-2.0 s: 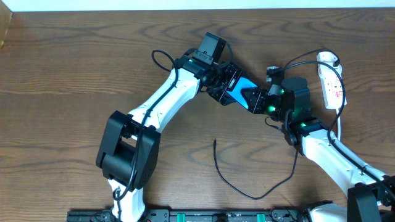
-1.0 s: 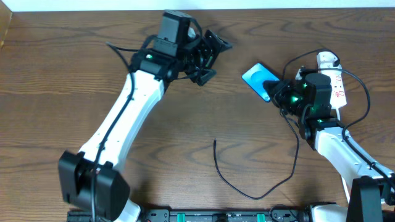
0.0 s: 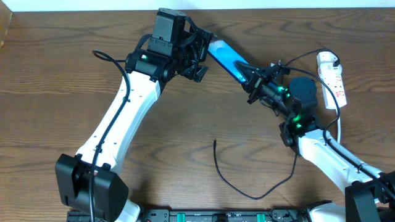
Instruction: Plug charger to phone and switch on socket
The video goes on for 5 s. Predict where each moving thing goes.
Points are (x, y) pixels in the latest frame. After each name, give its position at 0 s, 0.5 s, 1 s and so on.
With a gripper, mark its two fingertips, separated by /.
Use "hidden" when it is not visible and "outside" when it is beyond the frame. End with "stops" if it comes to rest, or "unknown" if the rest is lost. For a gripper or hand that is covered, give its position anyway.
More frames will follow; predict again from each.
blue-screen smartphone: (231, 62) (228, 63) (226, 64) (222, 65) (222, 64) (221, 64) (221, 64) (221, 63) (221, 62) (221, 61) (213, 57)
robot's left gripper: (208, 65)/(216, 37) (211, 64)/(221, 37) (211, 61)/(220, 40) (212, 58)/(220, 40) (212, 57)/(220, 40) (213, 58)/(221, 41) (215, 54)/(219, 45) (216, 51)/(219, 45) (216, 49)/(218, 46) (216, 49)/(217, 48) (211, 47)/(211, 46)
robot's right gripper: (235, 63)/(234, 63) (227, 64)/(227, 64) (227, 63)/(227, 63) (223, 65)/(223, 65) (224, 64)/(224, 64) (224, 63)/(224, 63) (224, 63)/(224, 64) (224, 63)/(224, 63) (225, 61)/(223, 65) (227, 56)/(220, 70) (231, 50)/(218, 74)

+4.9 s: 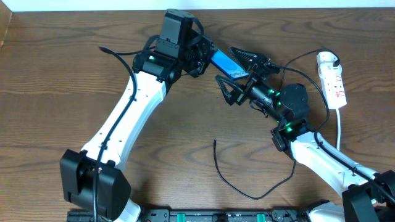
blue-screen smartphone: (223, 60) (173, 46) (143, 52) (135, 53) (135, 53) (135, 53) (135, 53) (135, 53) (135, 53) (135, 53) (133, 47)
black charger cable: (297, 151) (297, 151) (297, 151) (297, 151) (297, 151) (297, 151) (297, 151) (297, 151) (296, 152) (293, 154) (278, 144)
robot's left gripper: (215, 49)/(216, 48) (171, 35)/(171, 34) (147, 34)/(147, 33) (142, 34)/(143, 33) (142, 34)/(143, 33) (142, 34)/(143, 33) (142, 34)/(143, 33) (142, 34)/(143, 33) (142, 34)/(143, 33) (142, 34)/(143, 33) (141, 29)/(141, 28)
robot's right gripper: (230, 50)/(217, 75) (241, 50)/(235, 70) (234, 66)/(242, 79) (224, 85)/(250, 90) (210, 114)/(240, 115) (205, 143)/(233, 144) (204, 149)/(227, 150) (211, 150)/(222, 151) (216, 151)/(216, 151) (220, 140)/(220, 140) (199, 83)/(199, 83)

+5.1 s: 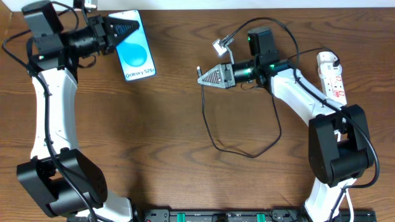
blue-screen smartphone: (133, 46) (129, 30) (139, 23) (143, 21) (146, 19) (152, 20) stops
black charger cable: (275, 142) (260, 136) (247, 129) (243, 126) (241, 124) (239, 123) stops
robot's left gripper: (140, 24)/(140, 23) (136, 9)/(136, 8) outside outside outside outside outside stops
robot's right gripper: (198, 80)/(198, 80) (188, 70)/(188, 70) (168, 76)/(168, 76) (167, 77)/(167, 77) (165, 80)/(165, 80) (165, 80)/(165, 80) (166, 79)/(166, 79) (165, 77)/(165, 77) (165, 75)/(165, 75) stops

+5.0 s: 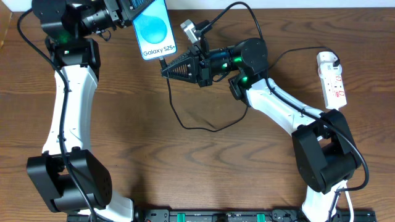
blue-screen smartphone: (152, 22) (152, 23) (152, 23) (151, 24) (151, 24) (150, 23) (150, 20) (150, 19) (150, 20) (151, 22) (147, 28)
robot's left gripper: outside outside outside (163, 0)/(163, 0) (163, 0)/(163, 0) outside outside outside outside outside (156, 7)/(156, 7)
robot's right gripper: (164, 72)/(164, 72) (164, 72)/(164, 72) (164, 72)/(164, 72) (163, 73)/(163, 73) (163, 73)/(163, 73) (160, 72)/(160, 72) (159, 68)/(159, 68) (159, 66)/(159, 66) (160, 67)/(160, 67) (160, 67)/(160, 66) (166, 59)/(162, 46)

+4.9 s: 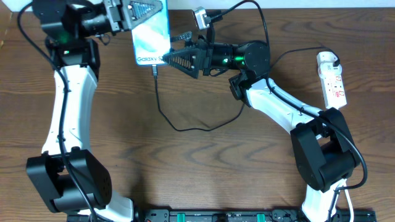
blue-screen smartphone: (151, 28) (130, 28) (133, 28) (140, 29) (157, 37) (185, 51) (192, 64) (199, 77) (205, 85) (209, 87) (214, 90)
black charger cable: (233, 120) (226, 118) (227, 118) (229, 118) (236, 118) (249, 123) (258, 127) (267, 130) (274, 133) (278, 135) (282, 136)
robot's left gripper: (164, 9)/(164, 9) (144, 5)/(144, 5) (144, 5)/(144, 5) (154, 7)/(154, 7) (170, 23)/(170, 22) (194, 40)/(194, 40) (190, 61)/(190, 60) (206, 74)/(206, 74) (207, 74)/(207, 74) (214, 76)/(215, 76) (218, 79)/(218, 79)
robot's right gripper: (166, 58)/(162, 46) (168, 56)/(170, 53) (182, 66)/(195, 72) (217, 64)/(244, 71) (249, 62)/(281, 71) (253, 64)/(286, 73) stops

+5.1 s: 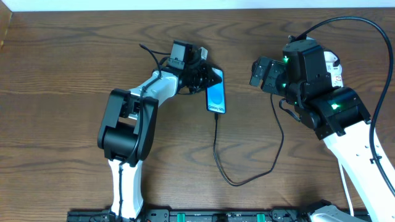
blue-screen smartphone: (215, 90) (218, 92) (220, 94) (218, 94) (217, 94) (216, 95) (213, 96) (216, 97) (220, 99) stops
robot's left gripper: (218, 81)/(219, 81) (223, 84)/(223, 83) (222, 84)/(223, 84) (221, 84)/(224, 83) (219, 86)/(227, 82) (217, 86)/(231, 80) (209, 88)/(228, 80) (208, 89)/(228, 82) (209, 90)/(230, 84) (203, 91)/(225, 87) (174, 81)/(199, 82)

